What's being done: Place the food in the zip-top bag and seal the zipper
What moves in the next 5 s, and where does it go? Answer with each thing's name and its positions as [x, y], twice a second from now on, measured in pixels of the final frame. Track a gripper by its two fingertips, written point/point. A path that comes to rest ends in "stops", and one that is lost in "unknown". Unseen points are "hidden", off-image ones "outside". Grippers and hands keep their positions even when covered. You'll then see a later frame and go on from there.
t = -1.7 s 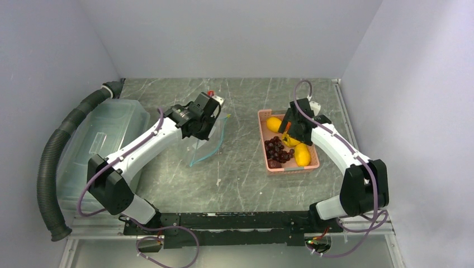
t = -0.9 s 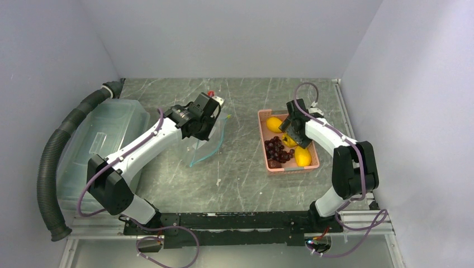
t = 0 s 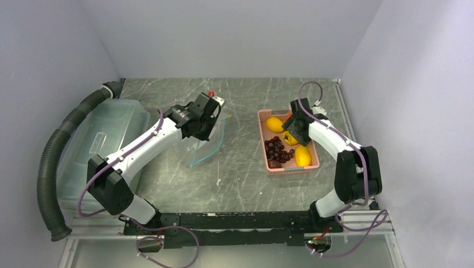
yellow bell pepper: [291, 137] [287, 128] [267, 126] [241, 128] [226, 137] [217, 139] [215, 136] [216, 132] [214, 138] [200, 141] [187, 144]
robot's right gripper: [288, 130]/[300, 141] [287, 120]/[301, 131] [262, 118]/[277, 124] [239, 129]/[252, 130] [223, 142]/[236, 140] [215, 142]/[227, 140] [210, 138]/[223, 137] [209, 131]/[223, 132] [208, 128]/[225, 130] [211, 126]/[228, 127] [233, 126]/[250, 127]

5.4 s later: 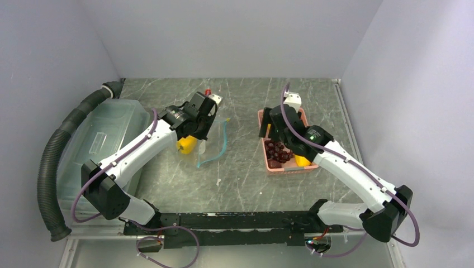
oblong yellow mango: [303, 155] [303, 155] [303, 155] [303, 155] [303, 155] [303, 153] [296, 143] [268, 134] [237, 137] [221, 142] [213, 142]
robot's right gripper: [263, 127]/[282, 130] [285, 139]/[302, 141] [290, 150]/[306, 150] [293, 153]/[310, 153] [296, 159]/[311, 157] [297, 158]/[310, 156] [293, 139]/[308, 140] [261, 132]/[275, 133] [228, 142]/[240, 140] [213, 147]/[224, 147] [206, 142]/[218, 144]

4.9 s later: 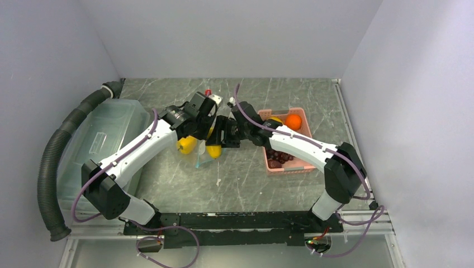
clear zip-top bag with blue zipper: [201, 143] [202, 143] [202, 143] [202, 143] [202, 143] [202, 143] [202, 143] [204, 140] [213, 134] [220, 135] [220, 140]
yellow bell pepper: [187, 144] [187, 145] [185, 147] [184, 148] [183, 149] [183, 149] [182, 148] [188, 147] [206, 147] [217, 150] [217, 150]
oblong yellow mango: [213, 143] [210, 140] [206, 141] [200, 145] [197, 147] [198, 147] [197, 146] [200, 142] [213, 133] [223, 133] [225, 135]
robot's left gripper: [203, 134]/[203, 134] [203, 134]/[203, 134] [203, 134]/[203, 134] [203, 134]/[203, 134] [203, 134]/[203, 134] [203, 134]/[203, 134] [203, 134]/[203, 134] [202, 133]/[202, 133] [200, 125]/[200, 125] [206, 128]/[206, 128] [207, 146]/[207, 146]
robot's right gripper: [207, 144]/[218, 146] [204, 137]/[216, 141] [203, 130]/[218, 136] [204, 129]/[219, 134] [214, 134]/[228, 137] [220, 150]/[234, 152] [217, 146]/[229, 149] [222, 138]/[222, 138] [227, 124]/[227, 124] [233, 125]/[234, 125] [235, 144]/[235, 144]

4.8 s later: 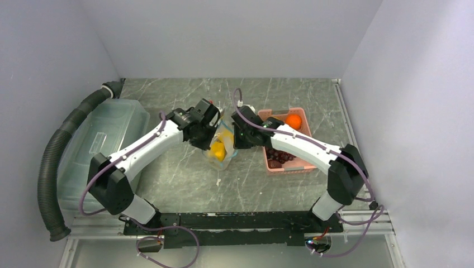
clear zip-top bag with blue zipper: [221, 145] [220, 131] [208, 133] [203, 141] stops
yellow bell pepper: [218, 151] [216, 148] [195, 147] [184, 151] stops
oblong yellow mango: [227, 138] [222, 129] [205, 129] [193, 137] [195, 140] stops
robot's left gripper: [206, 149]/[206, 149] [207, 126]/[207, 126] [197, 120]/[197, 120] [199, 130]/[199, 130] stops
robot's right gripper: [235, 146]/[235, 146] [235, 128]/[235, 128] [231, 131]/[231, 131] [226, 140]/[226, 140] [226, 140]/[230, 141] [239, 128]/[252, 128] [266, 119]/[286, 121] [267, 121]/[287, 122] [263, 120]/[282, 119] [265, 122]/[284, 121] [268, 122]/[282, 121]

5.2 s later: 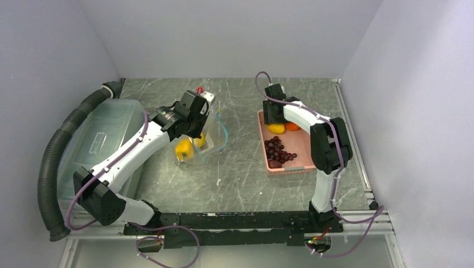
yellow lemon: [276, 127] [270, 122] [262, 118] [240, 121] [223, 130] [215, 137] [207, 143] [193, 149] stops
robot's right gripper: [270, 123]/[282, 122] [273, 117]/[287, 117] [254, 113]/[268, 113] [233, 116]/[244, 116] [216, 126]/[227, 125] [207, 132]/[219, 133] [202, 131]/[220, 132] [207, 125]/[226, 126] [232, 121]/[253, 121] [269, 115]/[292, 117] [280, 120]/[302, 123]

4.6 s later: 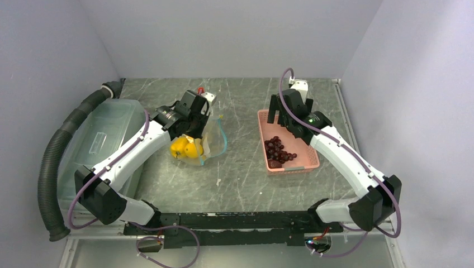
orange: hidden hidden [293, 122] [293, 122] [293, 120] [288, 117] [272, 114] [247, 121] [228, 131] [217, 134] [213, 132]
robot's right gripper: [274, 115]/[297, 118] [282, 122]/[303, 125] [283, 121]/[303, 124] [284, 120]/[303, 123] [286, 120]/[299, 122] [286, 112]/[300, 115] [267, 109]/[283, 110] [244, 121]/[257, 119] [222, 136]/[235, 132] [212, 132]/[226, 129] [207, 132]/[221, 130]

